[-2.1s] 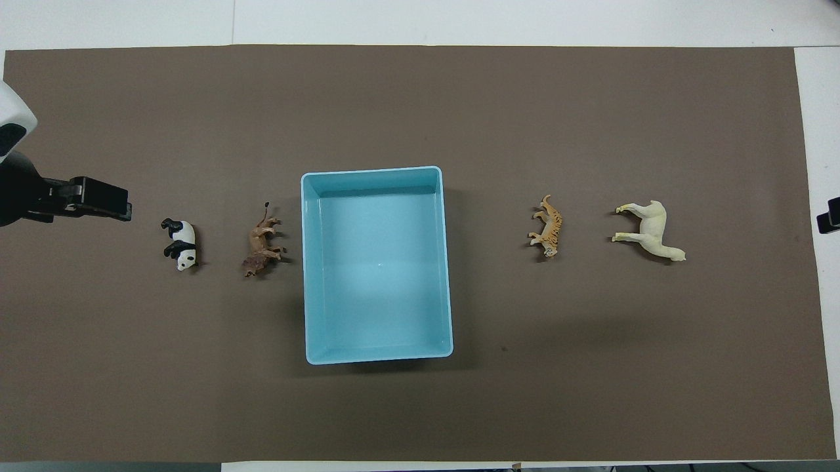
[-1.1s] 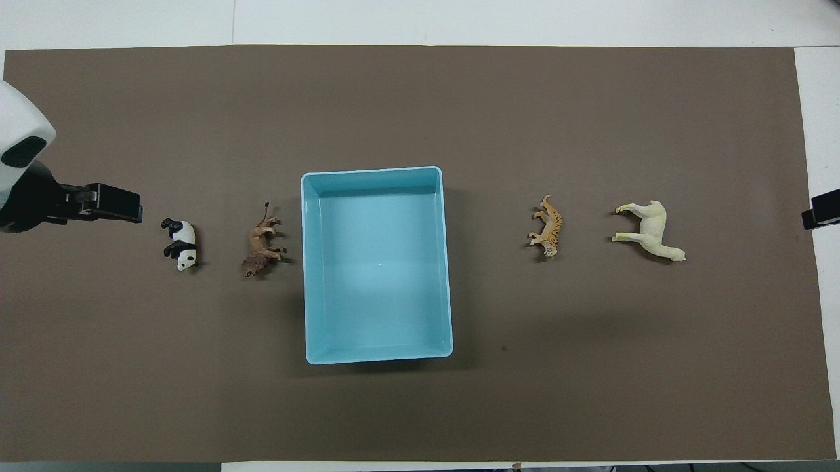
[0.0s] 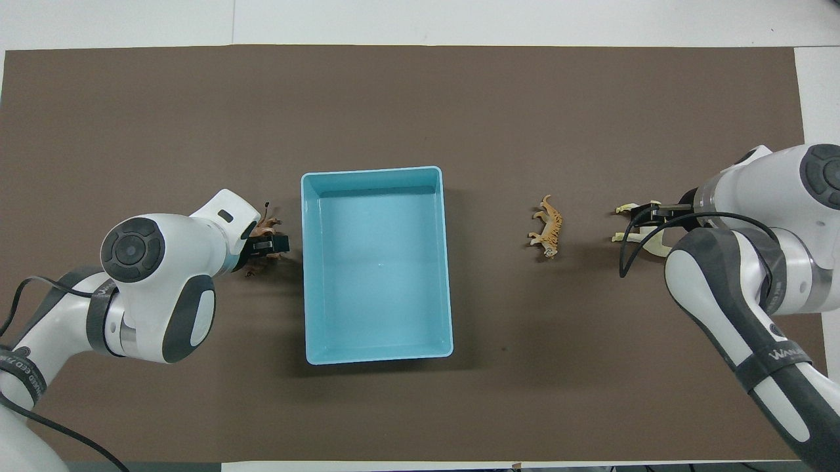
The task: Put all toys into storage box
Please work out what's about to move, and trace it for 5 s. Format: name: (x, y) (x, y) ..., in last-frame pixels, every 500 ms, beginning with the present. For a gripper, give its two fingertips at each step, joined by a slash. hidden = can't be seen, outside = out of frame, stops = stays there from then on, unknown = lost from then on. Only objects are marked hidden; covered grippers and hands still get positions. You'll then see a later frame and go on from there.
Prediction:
brown toy lion: (264, 246) (263, 245) (259, 250) (237, 230) (232, 203) (319, 213) (352, 248) (367, 259) stops
cream toy llama: (650, 231) (650, 231) (650, 231) (650, 230) (656, 227) (682, 214) (693, 205) (564, 235) (372, 301) (379, 312) (379, 312)
robot's left gripper: (277, 245)/(232, 252) (279, 251)/(234, 258) (284, 252)/(241, 257) (278, 249)/(247, 253) (244, 189)/(209, 199) (365, 214)/(331, 228) (364, 225)/(316, 247) (203, 200)/(149, 215) (175, 217)/(126, 223) (194, 246)/(149, 251) (194, 251)/(163, 255)
robot's right gripper: (690, 221)/(640, 220) (681, 220)/(633, 221) (675, 224)/(629, 226) (667, 225)/(628, 229) (658, 226)/(637, 227) (701, 206)/(678, 208) (663, 209)/(635, 210) (493, 257)/(466, 252) (387, 298)/(365, 294) (441, 261)/(390, 239) (573, 210)/(521, 186)

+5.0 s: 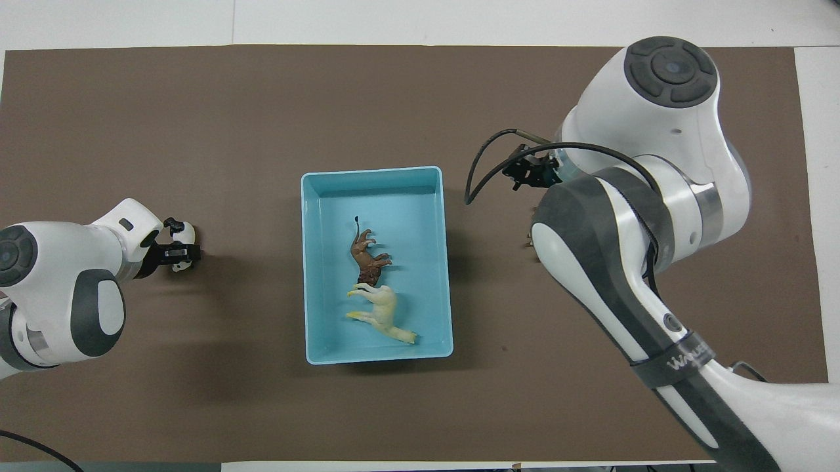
toy panda: (181, 244) (176, 232) (218, 212) (358, 242) (369, 241) (367, 240) (367, 240) hidden (340, 243) stops
orange toy tiger: (547, 227) (547, 227) (547, 227) (548, 227) (550, 227) (549, 222) (520, 207) hidden hidden (427, 290) (427, 290)
robot's left gripper: (195, 251)/(161, 255) (179, 232)/(151, 235) (293, 220)/(261, 230) (375, 247)/(338, 259) (320, 216)/(266, 237) (154, 219)/(87, 235) (141, 202)/(72, 215) (138, 196)/(70, 202) (139, 195)/(70, 200) (128, 198)/(58, 205) (128, 199)/(58, 205)
robot's right gripper: (566, 210)/(514, 184) (586, 235)/(539, 221) (590, 239)/(542, 234) (579, 232)/(533, 225) (564, 235)/(526, 229) (567, 229)/(539, 226) (484, 219)/(449, 211) (413, 256)/(370, 243) (463, 228)/(409, 207) (655, 148)/(590, 144) (767, 189)/(693, 191)

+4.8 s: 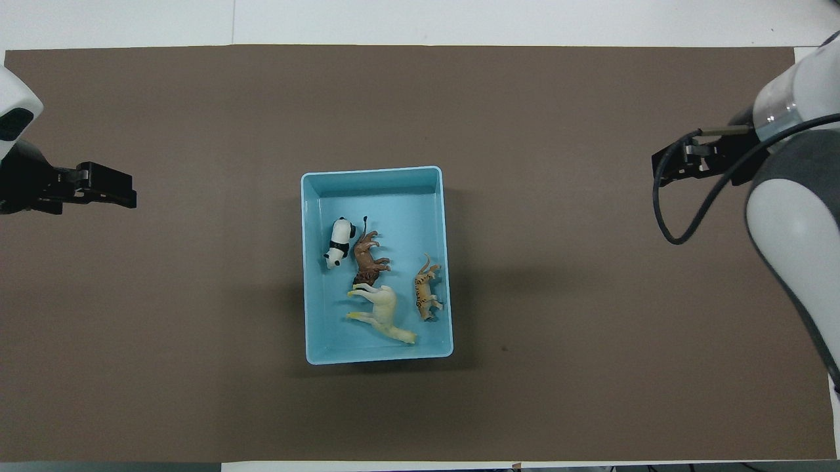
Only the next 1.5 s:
robot's right gripper: (730, 176)/(660, 177) (838, 192)/(762, 196) outside/(764, 213) (837, 214)/(762, 213)

